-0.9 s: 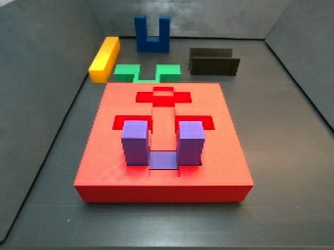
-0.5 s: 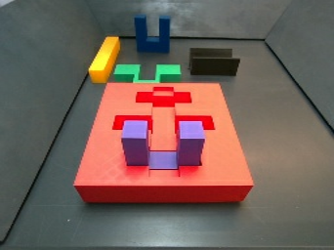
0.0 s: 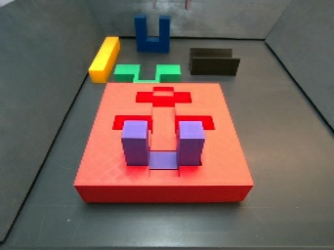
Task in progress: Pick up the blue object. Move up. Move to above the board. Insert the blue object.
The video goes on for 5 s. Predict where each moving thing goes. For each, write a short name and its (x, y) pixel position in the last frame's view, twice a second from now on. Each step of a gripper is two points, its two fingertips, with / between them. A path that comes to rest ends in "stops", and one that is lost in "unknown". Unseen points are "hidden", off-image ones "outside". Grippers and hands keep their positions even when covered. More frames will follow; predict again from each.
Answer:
blue U-shaped block: (153, 34) (153, 34) (153, 34) (153, 34) (153, 34) (153, 34) (156, 34) (156, 33) (155, 35) (155, 25) (155, 9)
gripper: (186, 8)/(155, 7) (182, 12)/(153, 10) (183, 17)/(155, 15) (183, 25)/(155, 23) (183, 26)/(155, 25) (182, 29)/(155, 27) (174, 29)/(162, 29) (174, 29)/(162, 28) (174, 30)/(162, 29) (173, 29)/(161, 28) (175, 4)/(162, 3)

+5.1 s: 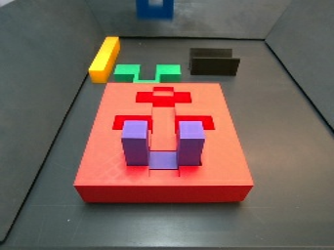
blue U-shaped block: (155, 0) hidden hidden hidden hidden (137, 0) (172, 20) (176, 56) (173, 67) (166, 71) (166, 74)
gripper: outside outside outside outside outside outside (213, 9)/(186, 9) (210, 50)/(186, 50) (207, 62)/(185, 61) (196, 63)/(174, 63) (198, 66)/(176, 67)

